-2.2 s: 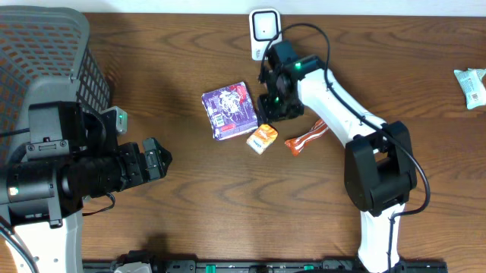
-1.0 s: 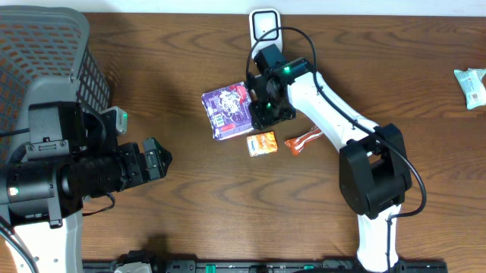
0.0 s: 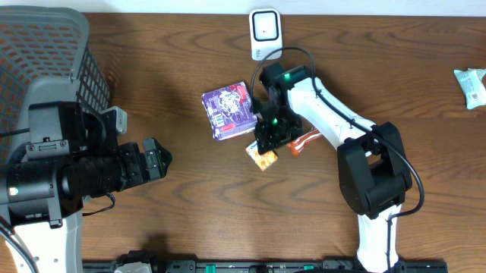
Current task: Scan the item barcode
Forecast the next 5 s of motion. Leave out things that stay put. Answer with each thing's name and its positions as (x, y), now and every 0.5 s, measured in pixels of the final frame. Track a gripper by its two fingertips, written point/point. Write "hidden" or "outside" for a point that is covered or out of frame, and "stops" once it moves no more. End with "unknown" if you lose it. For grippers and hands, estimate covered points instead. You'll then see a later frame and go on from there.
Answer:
small orange packet: (262, 155) (263, 154) (263, 153) (266, 142) (272, 114) (278, 87) hidden hidden hidden hidden (451, 95)
robot's right gripper: (259, 152)/(273, 146) (258, 147)/(271, 142) (261, 154)/(261, 154) (272, 120)/(272, 120) (290, 79)/(290, 79) (284, 85)/(284, 85) (281, 1)/(281, 1) (276, 18)/(276, 18) (375, 5)/(375, 5) (447, 66)/(477, 73) (399, 71)/(431, 85)

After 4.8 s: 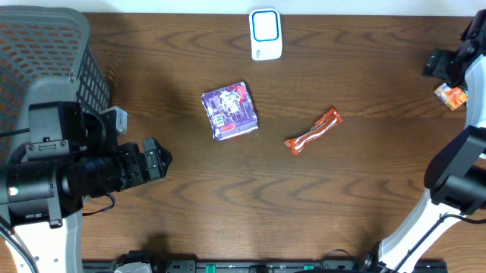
red wrapped snack bar: (314, 131) (314, 131) (314, 131) (314, 131) (314, 131) (311, 129) (284, 130) (286, 129) (288, 127) (295, 125) (303, 121)
robot's right gripper: (429, 69)/(467, 82) (361, 89)/(386, 108) (329, 100)/(357, 117) (309, 101)/(336, 114) (298, 116)/(320, 129) (289, 131)/(306, 140) (277, 144)/(283, 144) (289, 128)/(291, 128) (284, 132)/(292, 133) (301, 137)/(301, 137) (304, 125)/(305, 124)

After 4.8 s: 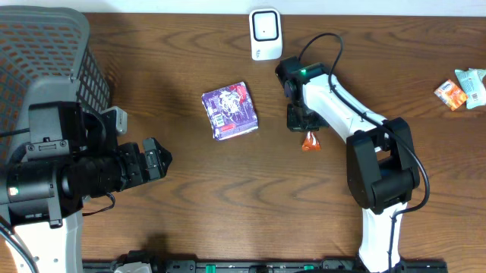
red wrapped snack bar: (307, 122) (298, 119) (303, 119) (306, 120) (304, 123) (296, 116) (297, 116) (305, 127) (311, 133) (308, 130) (295, 93)
robot's right gripper: (310, 128)/(311, 128) (290, 128)/(300, 127) (302, 113)/(315, 114) (302, 132)/(318, 138) (303, 137)/(304, 137) (292, 129)/(292, 129) (292, 137)/(292, 137) (330, 126)/(341, 131) (308, 118)/(324, 121) (305, 133)/(306, 133) (295, 80)/(295, 80)

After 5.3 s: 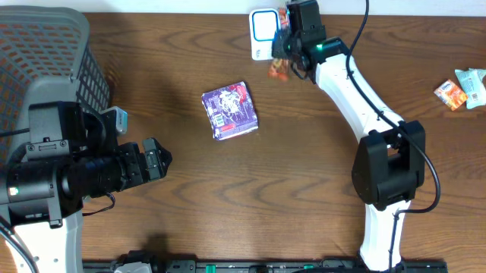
red wrapped snack bar: (282, 43) (284, 42) (333, 52) (424, 80) (434, 86) stops
purple and pink square pack: (229, 111) (229, 111) (229, 111) (229, 111) (229, 111) (229, 111) (229, 111) (229, 111) (228, 115) (237, 110) (258, 98)
robot's right gripper: (282, 37)/(282, 37) (272, 32)/(272, 32) (349, 40)/(349, 40) (427, 61)/(454, 73) (352, 70)/(373, 83) (261, 95)/(291, 95) (228, 101)/(260, 97) (228, 103)/(256, 102) (236, 113)/(242, 113) (249, 106)/(249, 106) (265, 88)/(265, 88)

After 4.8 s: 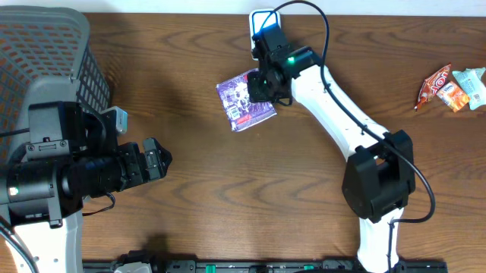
purple and pink square pack: (246, 100) (277, 96) (308, 91) (313, 103) (305, 108) (295, 113) (285, 118) (276, 117) (272, 92) (279, 69) (300, 47)
robot's right gripper: (258, 94)/(258, 94) (280, 75)/(280, 75) (319, 84)/(319, 84) (323, 107)/(326, 106) (280, 116)/(304, 108) (250, 97)/(283, 89) (285, 109)/(318, 101) (281, 122)/(301, 121) (285, 123)/(285, 123) (285, 50)/(285, 50) (278, 29)/(278, 29)

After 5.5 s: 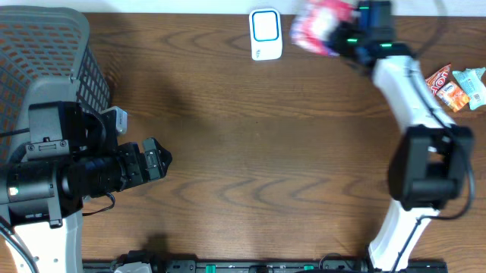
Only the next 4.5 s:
purple and pink square pack: (322, 26) (407, 63) (424, 74) stops
robot's right gripper: (343, 39)/(343, 39) (425, 68)/(446, 80) (424, 76)/(458, 96) (430, 66)/(468, 92) (359, 121)/(397, 136) (353, 147)/(390, 162) (353, 147)/(390, 162) (352, 147)/(389, 162) (362, 148)/(402, 163) (345, 151)/(382, 151)

